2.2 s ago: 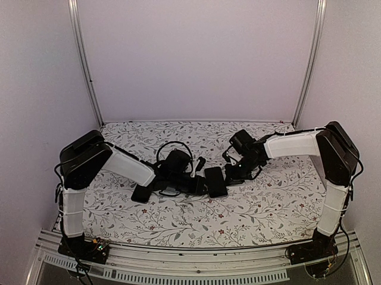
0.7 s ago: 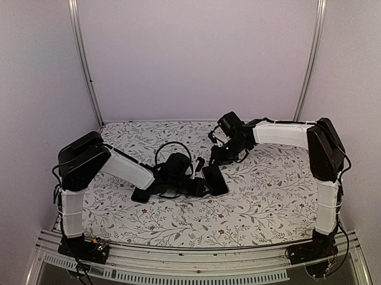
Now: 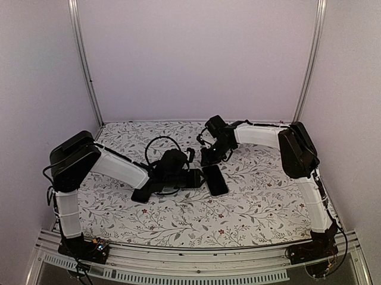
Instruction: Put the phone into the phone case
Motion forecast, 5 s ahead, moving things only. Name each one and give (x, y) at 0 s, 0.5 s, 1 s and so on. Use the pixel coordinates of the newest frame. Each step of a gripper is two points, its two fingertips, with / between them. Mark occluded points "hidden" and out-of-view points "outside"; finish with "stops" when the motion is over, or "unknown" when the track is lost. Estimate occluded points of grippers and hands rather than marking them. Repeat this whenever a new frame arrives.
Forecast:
black phone: (215, 180) (218, 185) (220, 189) (223, 193) stops
clear phone case: (215, 180) (218, 185) (220, 189) (223, 193) stops
robot's left gripper: (199, 178)/(206, 178) (193, 182)/(201, 182) (198, 179)/(206, 179) (208, 178)/(214, 178) (208, 182)/(213, 181) (210, 181)/(214, 181) (210, 169)/(219, 170) (209, 169)/(220, 170) (210, 172)/(217, 173) (211, 176)/(215, 178) (207, 180)/(211, 181)
robot's right gripper: (202, 165)/(204, 164) (206, 176)/(208, 175) (214, 162)/(220, 161) (220, 172)/(224, 171) (216, 179)/(218, 178) (215, 183)/(222, 183) (219, 199)/(239, 191) (219, 207)/(238, 199) (218, 207)/(238, 196) stops

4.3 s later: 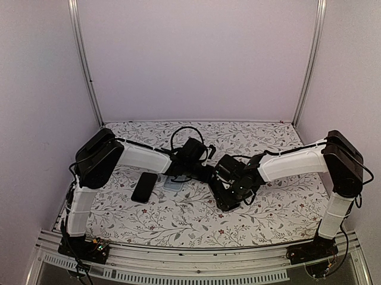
robot's left gripper: (210, 175)/(216, 177) (210, 177)/(214, 179) (204, 181)/(208, 184) (212, 173)/(217, 176) (211, 174)/(216, 175) (213, 169)/(217, 170) (218, 176)/(223, 177) (211, 174)/(216, 175) (208, 171)/(214, 172) (213, 172)/(218, 173) (214, 172)/(218, 173)
robot's right gripper: (220, 205)/(237, 196) (219, 205)/(236, 197) (220, 205)/(236, 196) (220, 202)/(236, 193) (220, 202)/(235, 192) (220, 202)/(235, 192) (221, 201)/(236, 192) (218, 203)/(237, 192) (222, 184)/(239, 180) (235, 218)/(241, 218) (232, 206)/(235, 206)

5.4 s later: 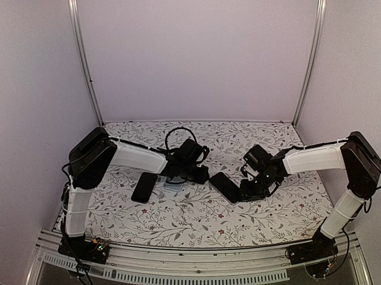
black phone: (226, 188) (228, 184) (228, 186) (227, 192) (236, 207) stops
clear phone case: (226, 188) (228, 185) (228, 187) (227, 192) (236, 207) stops
robot's left gripper: (205, 178)/(209, 179) (205, 191)/(210, 193) (182, 163)/(194, 166) (178, 169)/(190, 171) (175, 173)/(187, 176) (177, 175)/(188, 178) (178, 176)/(189, 178) (178, 177)/(189, 179) (179, 176)/(190, 178) (180, 175)/(191, 177) (180, 170)/(191, 173)
robot's right gripper: (240, 199)/(248, 199) (248, 173)/(263, 173) (218, 165)/(231, 164) (200, 183)/(208, 180) (208, 196)/(220, 191) (215, 204)/(225, 199) (217, 210)/(222, 206) (219, 210)/(219, 210) (219, 210)/(219, 210) (199, 193)/(212, 173) (230, 218)/(224, 192)

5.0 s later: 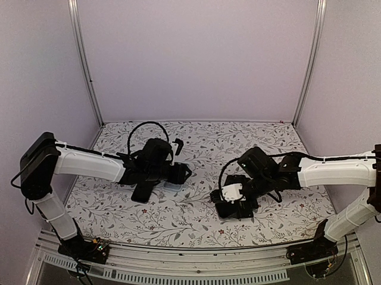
black phone: (236, 207) (236, 207) (235, 207) (232, 201) (225, 182) (222, 178) (219, 178) (206, 177) (206, 183) (206, 186) (207, 179)
clear phone case: (236, 207) (236, 207) (235, 207) (232, 201) (225, 182) (222, 178) (219, 178) (206, 177) (206, 183) (206, 186) (207, 179)
robot's left gripper: (180, 171)/(191, 173) (178, 174)/(189, 177) (178, 174)/(189, 177) (181, 171)/(192, 174) (198, 168)/(213, 173) (209, 168)/(215, 170) (211, 169)/(212, 169) (202, 174)/(203, 176) (204, 181)/(205, 183) (203, 183)/(203, 185) (197, 161)/(201, 182)
robot's right gripper: (229, 217)/(223, 190) (234, 220)/(228, 197) (233, 217)/(228, 201) (229, 212)/(226, 195) (214, 186)/(221, 167) (208, 182)/(217, 163) (207, 184)/(218, 161) (227, 175)/(233, 146) (217, 196)/(212, 172) (209, 191)/(208, 186) (210, 186)/(209, 181)

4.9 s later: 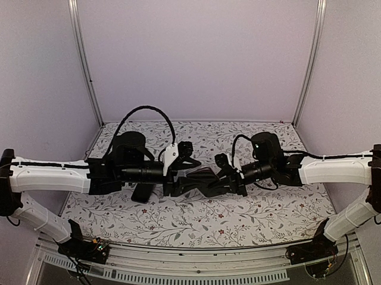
black phone: (207, 182) (208, 164) (209, 162) (208, 166) (207, 173) (207, 176) (207, 175) (206, 172) (205, 169) (205, 166) (207, 165)
clear phone case: (207, 182) (208, 164) (209, 162) (208, 166) (207, 173) (207, 176) (207, 175) (206, 172) (205, 168) (205, 165) (207, 165)
robot's left gripper: (201, 166)/(204, 184) (191, 151)/(197, 172) (206, 154)/(207, 159) (212, 158)/(212, 160) (209, 165)/(209, 167) (210, 171)/(211, 174) (210, 171)/(211, 173) (211, 171)/(211, 173) (210, 167)/(210, 169) (207, 158)/(207, 160) (206, 151)/(207, 153)
robot's right gripper: (209, 188)/(209, 183) (210, 171)/(210, 166) (210, 171)/(209, 166) (211, 172)/(210, 168) (229, 168)/(224, 135) (220, 170)/(212, 144) (214, 164)/(213, 163) (220, 182)/(214, 153) (215, 177)/(213, 166) (213, 187)/(209, 173) (215, 192)/(209, 169)

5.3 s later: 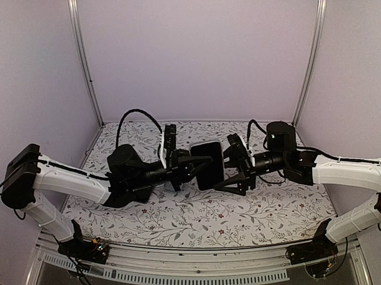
black phone: (208, 165) (214, 157) (225, 144) (226, 143) (227, 142) (225, 144) (222, 148) (212, 141) (201, 140) (193, 140) (201, 141)
clear phone case: (208, 164) (214, 156) (225, 143) (226, 142) (227, 142) (225, 144) (222, 147) (212, 141) (201, 140) (193, 140) (201, 141)
robot's left gripper: (210, 157)/(211, 159) (212, 152)/(214, 160) (206, 148)/(210, 170) (219, 164)/(219, 165) (218, 160)/(221, 170) (214, 152)/(220, 178) (221, 132)/(224, 139) (210, 129)/(212, 130) (189, 132)/(190, 132) (189, 129)/(190, 129) (199, 132)/(200, 132)
robot's right gripper: (215, 187)/(210, 166) (211, 175)/(210, 173) (221, 157)/(221, 155) (222, 157)/(221, 154) (222, 156)/(221, 154) (223, 156)/(222, 153) (219, 161)/(218, 159) (208, 159)/(216, 135) (189, 152)/(209, 135) (197, 165)/(213, 143) (188, 161)/(205, 140)

